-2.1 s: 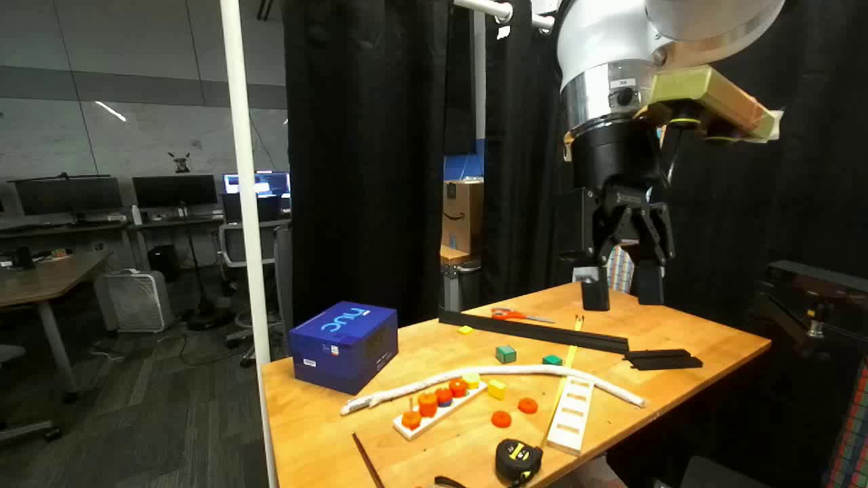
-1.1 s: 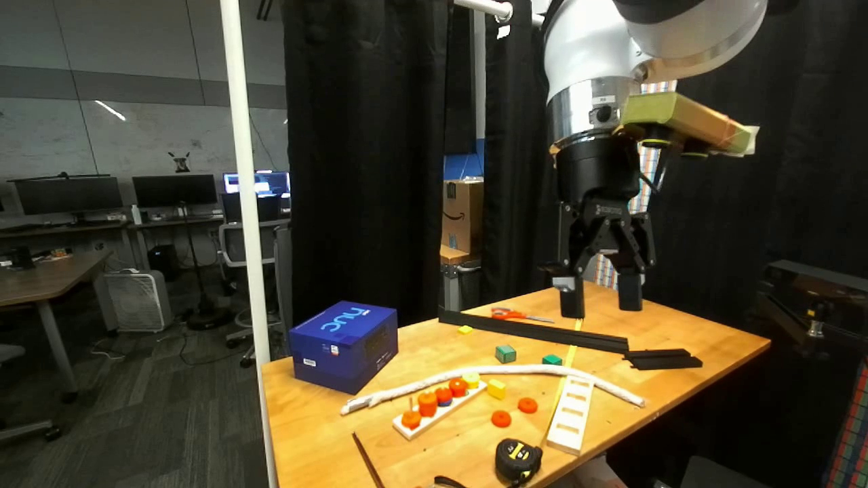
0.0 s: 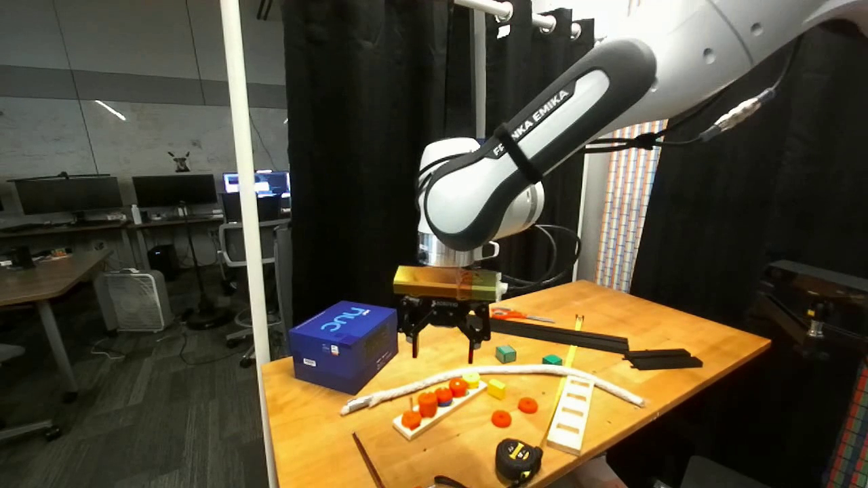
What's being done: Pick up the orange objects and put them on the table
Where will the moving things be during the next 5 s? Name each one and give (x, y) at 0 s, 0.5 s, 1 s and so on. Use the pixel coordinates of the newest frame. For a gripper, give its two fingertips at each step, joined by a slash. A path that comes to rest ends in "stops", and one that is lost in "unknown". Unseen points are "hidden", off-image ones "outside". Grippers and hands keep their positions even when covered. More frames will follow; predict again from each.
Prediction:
gripper: (469, 360)/(418, 356) (455, 357)/(416, 345) (450, 367)/(416, 351) (443, 379)/(412, 361) (448, 394)/(418, 374) (451, 410)/(420, 389) (448, 414)/(418, 394) (443, 412)/(414, 392) (446, 411)/(416, 390) (447, 411)/(418, 391) (442, 412)/(421, 398)

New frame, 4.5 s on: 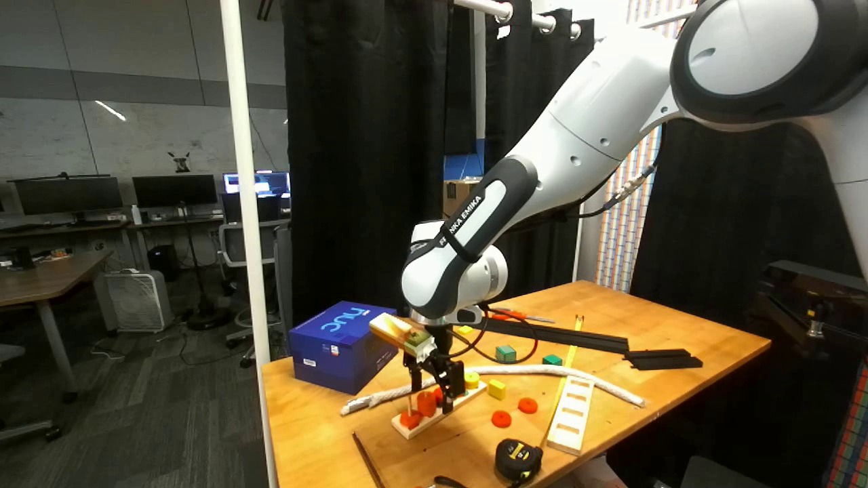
stack of orange rings: (426, 401) (426, 401) (427, 400) (426, 395) (423, 376) (438, 375) (455, 392) (469, 413) (475, 432) (476, 441) (476, 442)
gripper: (447, 411)/(418, 391) (441, 412)/(421, 399) (436, 411)/(423, 402) (434, 402)/(420, 393) (428, 382)/(413, 374) (445, 380)/(429, 371) (466, 398)/(448, 389) (479, 422)/(460, 412) (485, 440)/(465, 432) (486, 451)/(466, 442) (491, 449)/(458, 437)

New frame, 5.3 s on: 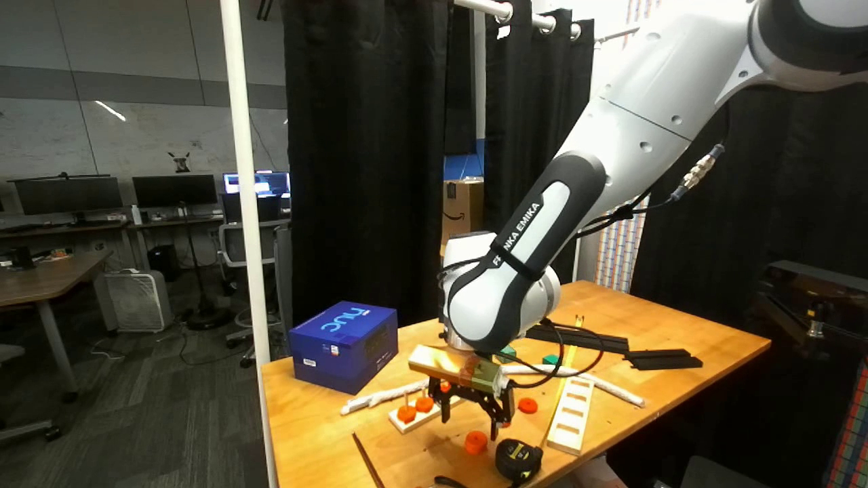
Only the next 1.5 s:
gripper: (493, 436)/(447, 421) (497, 361)/(446, 357) (568, 284)/(515, 295) (682, 234)/(642, 246)

